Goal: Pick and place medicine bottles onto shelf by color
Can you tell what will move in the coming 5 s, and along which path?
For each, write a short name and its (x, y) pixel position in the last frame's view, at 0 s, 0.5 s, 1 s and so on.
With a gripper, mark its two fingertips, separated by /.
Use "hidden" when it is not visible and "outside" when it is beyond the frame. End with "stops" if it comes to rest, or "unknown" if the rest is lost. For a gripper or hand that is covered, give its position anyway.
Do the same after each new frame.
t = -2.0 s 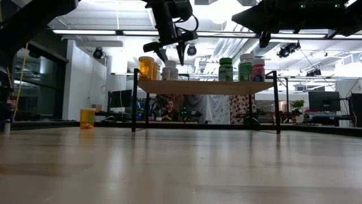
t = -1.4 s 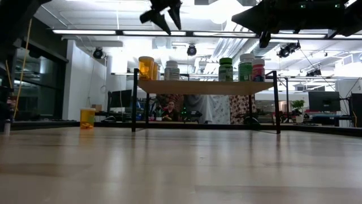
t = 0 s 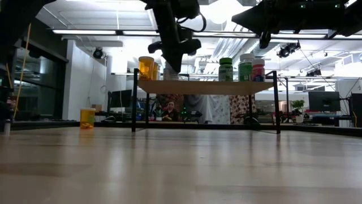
robot's left gripper: (178, 72)/(178, 72) (174, 71)/(174, 71) (187, 56)/(187, 56) outside outside outside stops
robot's right gripper: (231, 19)/(231, 19) (231, 19)/(231, 19) (231, 19)/(231, 19) (231, 21)/(231, 21) (231, 21)/(231, 21) (231, 21)/(231, 21) (232, 12)/(230, 20) (231, 4)/(225, 29) outside outside outside

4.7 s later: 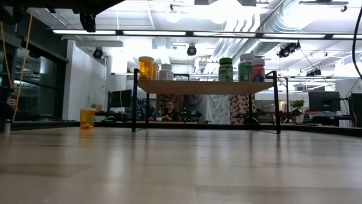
orange pill bottle: hidden hidden hidden hidden hidden hidden hidden (240, 2) (202, 35) (198, 61) (201, 66)
robot's left gripper: outside outside outside outside outside outside outside outside outside outside (147, 12)/(147, 12)
robot's right gripper: outside outside outside outside outside outside outside outside (205, 27)/(211, 33) (203, 57)/(211, 61) (201, 56)/(209, 61)

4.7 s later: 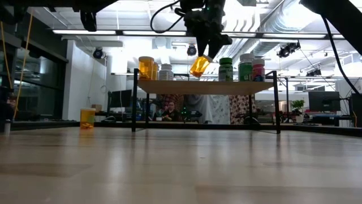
robot's left gripper: outside (166, 32)/(166, 32) (187, 58)/(187, 58) (193, 62)/(193, 62) (198, 62)/(198, 62) (187, 64)/(187, 64) (193, 62)/(193, 62) (193, 63)/(193, 63) (192, 65)/(192, 65) (188, 53)/(188, 53) (183, 33)/(183, 33)
robot's right gripper: (202, 57)/(210, 61) (201, 56)/(209, 61) (204, 56)/(210, 61) (204, 56)/(210, 61) (204, 56)/(209, 61) (204, 56)/(209, 61) (204, 56)/(209, 61) (198, 56)/(203, 60) (193, 56)/(198, 60) stops

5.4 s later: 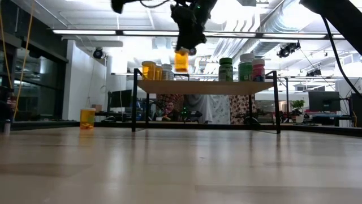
orange pill bottle: (182, 60) (176, 65) (171, 69) (169, 70) (168, 71) stops
robot's right gripper: (178, 50)/(183, 55) (166, 47)/(171, 52) (168, 58)/(173, 62) (165, 57)/(171, 61) (165, 61)/(171, 64) (164, 62)/(170, 66) (163, 62)/(170, 66) (169, 62)/(177, 66) (188, 50)/(193, 56) (214, 4)/(211, 22) (219, 3)/(215, 21)

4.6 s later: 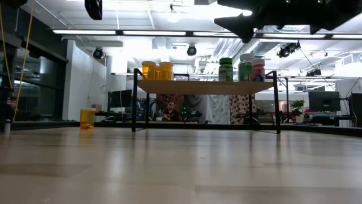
robot's left gripper: outside outside outside outside outside (132, 3)/outside (132, 9)/outside (106, 6)/outside outside outside outside

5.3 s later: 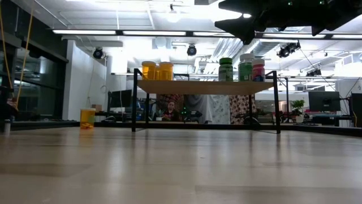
orange pill bottle: hidden hidden hidden hidden hidden hidden hidden (117, 31) (137, 38) (154, 51) (158, 63)
robot's left gripper: outside outside outside outside outside outside outside (62, 42)/(42, 29) (143, 30)/(145, 27) (157, 50)/(160, 50) (156, 59)/(160, 57)

